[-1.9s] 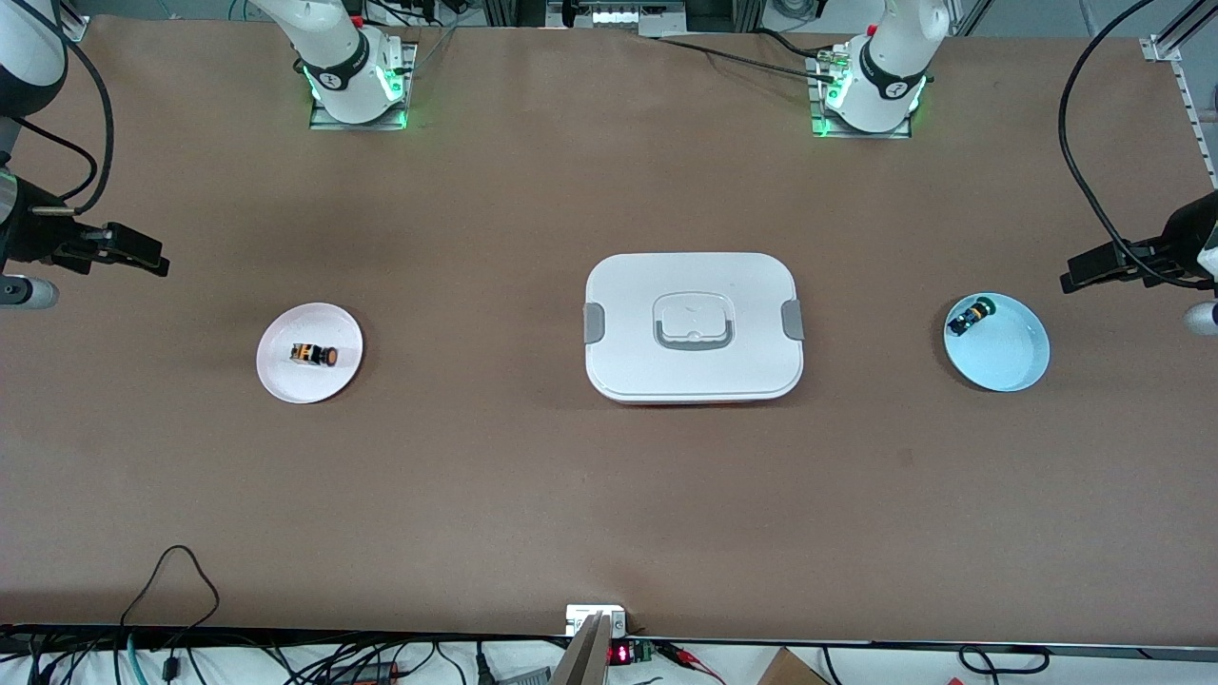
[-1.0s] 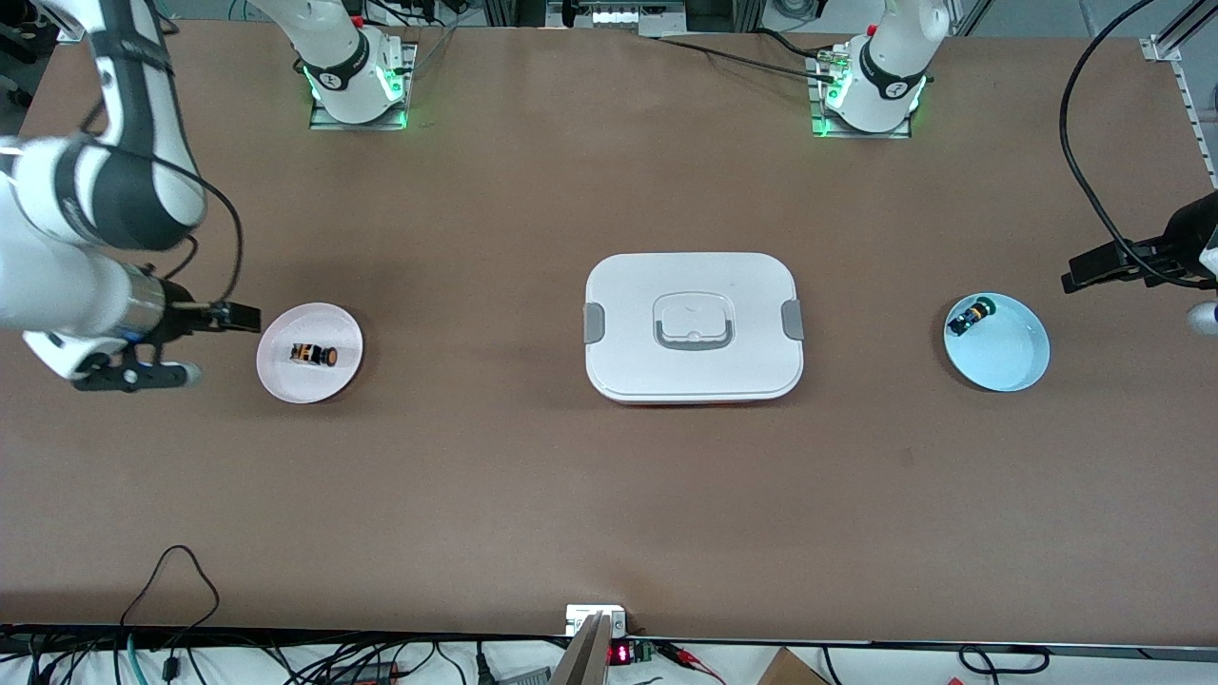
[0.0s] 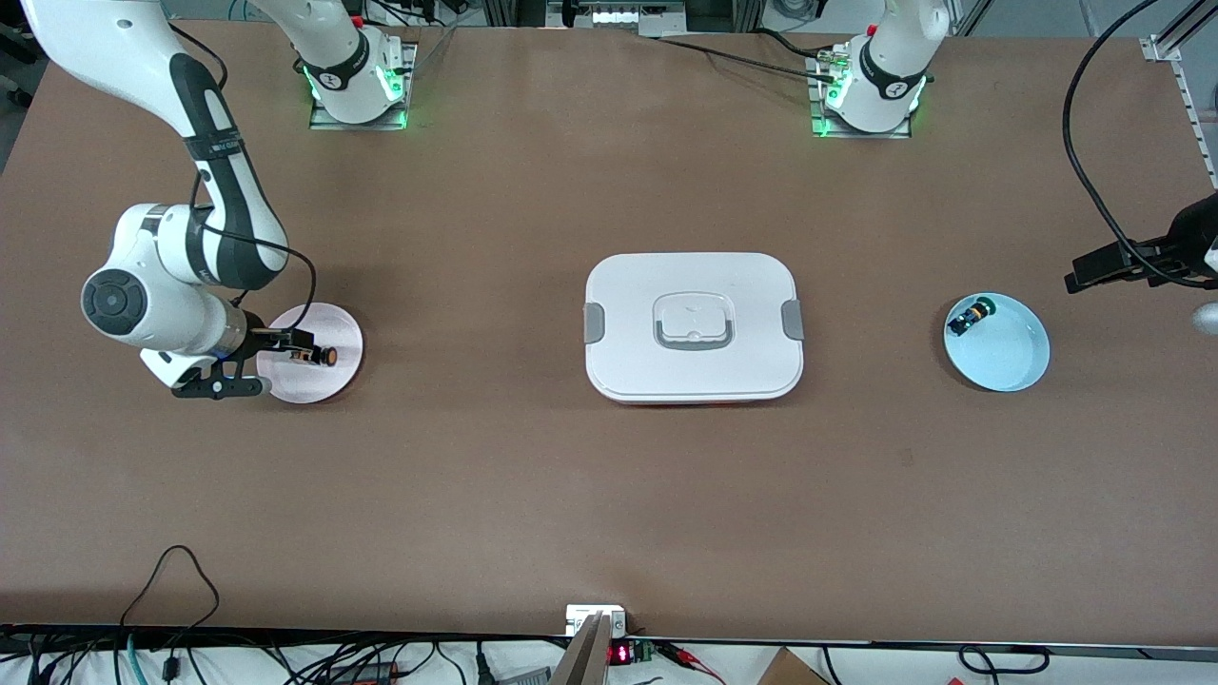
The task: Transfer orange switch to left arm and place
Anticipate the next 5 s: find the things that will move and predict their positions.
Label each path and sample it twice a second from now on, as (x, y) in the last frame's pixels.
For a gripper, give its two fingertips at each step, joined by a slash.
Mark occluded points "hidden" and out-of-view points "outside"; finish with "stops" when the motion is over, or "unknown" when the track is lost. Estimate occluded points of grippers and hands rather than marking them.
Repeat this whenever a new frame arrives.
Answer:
orange and black switch: (314, 354) (314, 354) (314, 354) (316, 353) (321, 351) (325, 349) (342, 339) (378, 316) (414, 293) (500, 255) (578, 229)
robot's left gripper: (1069, 285)/(1144, 280) (1070, 285)/(1145, 280) (1070, 285)/(1145, 280) (1069, 285)/(1144, 280) (1068, 284)/(1142, 279) (1068, 283)/(1142, 278) (1068, 283)/(1142, 278) (1068, 283)/(1142, 278) (1069, 283)/(1143, 278) (1022, 271)/(1076, 271) (914, 289)/(911, 285)
robot's right gripper: (252, 348)/(304, 347) (259, 355)/(310, 355) (272, 354)/(321, 355) (284, 352)/(331, 355) (293, 353)/(339, 354) (299, 356)/(339, 354) (311, 349)/(347, 345) (305, 344)/(345, 331) (395, 321)/(432, 285) (513, 271)/(530, 217) (592, 261)/(593, 201)

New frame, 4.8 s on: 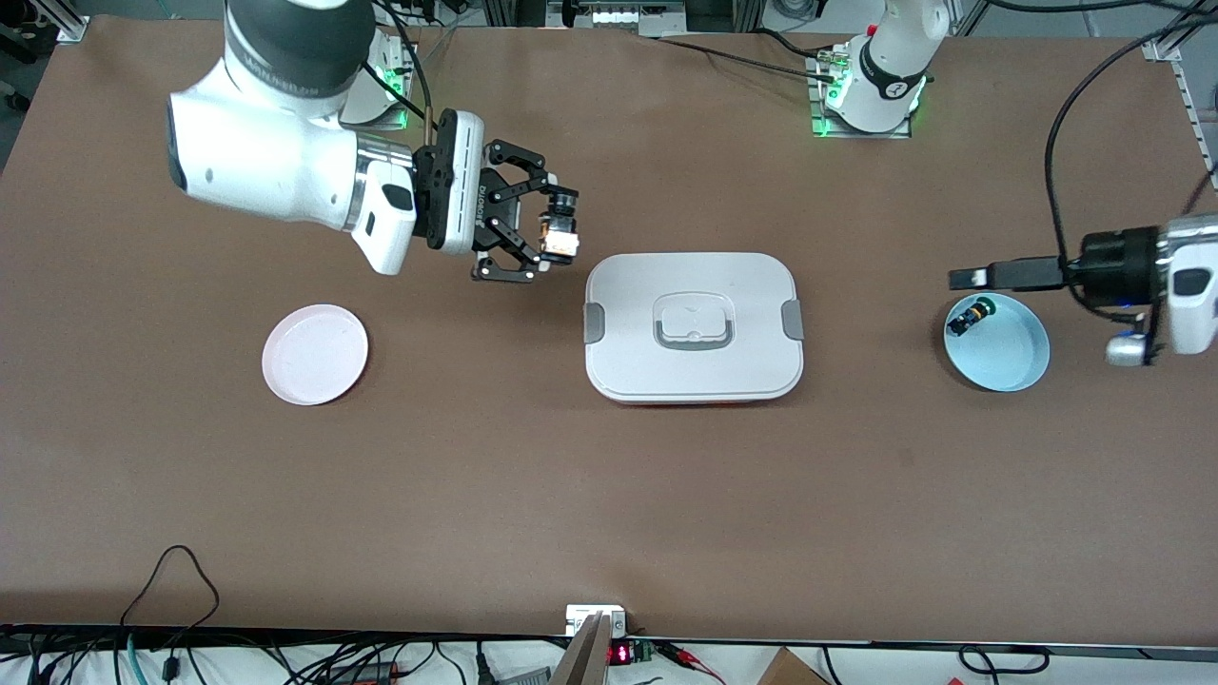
orange and black switch: (560, 228) (607, 230) (639, 231) (658, 233) (676, 234) (677, 235) (694, 241) (759, 261) (868, 285) (965, 314) (995, 331)
robot's left gripper: (947, 281)/(967, 282) (861, 290)/(842, 289) (711, 260)/(713, 272) (667, 246)/(674, 259) (657, 249)/(662, 258) (656, 254)/(659, 259) (660, 256)/(662, 260) (720, 272)/(724, 276) (852, 299)/(864, 302) (958, 323)/(976, 325) (987, 339)/(1006, 340)
robot's right gripper: (567, 259)/(573, 201) (618, 263)/(616, 202) (672, 265)/(671, 205) (695, 265)/(696, 207) (694, 269)/(695, 210) (694, 270)/(697, 211) (688, 279)/(692, 201) (651, 309)/(661, 230) (527, 364)/(546, 288) (469, 371)/(487, 304) (399, 357)/(426, 310)

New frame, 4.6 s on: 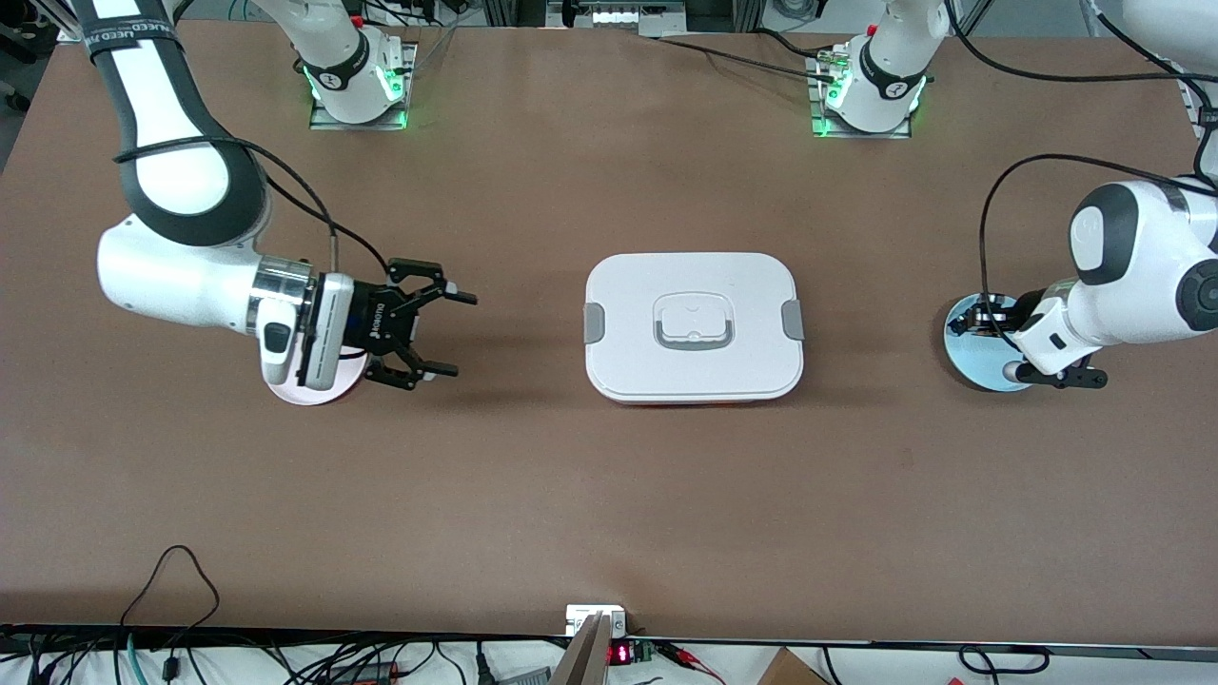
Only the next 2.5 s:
orange and black switch: (982, 320) (998, 334) (1009, 345) (1017, 349) stops
robot's left gripper: (971, 327)/(989, 328) (990, 344)/(1009, 345) (1004, 359)/(1022, 361) (1007, 360)/(1043, 363) (1053, 345)/(1121, 348) (1070, 281)/(1148, 284)
robot's right gripper: (455, 368)/(473, 303) (393, 349)/(422, 308) (325, 322)/(372, 303) (202, 315)/(268, 300) (132, 304)/(200, 310) (100, 287)/(170, 297)

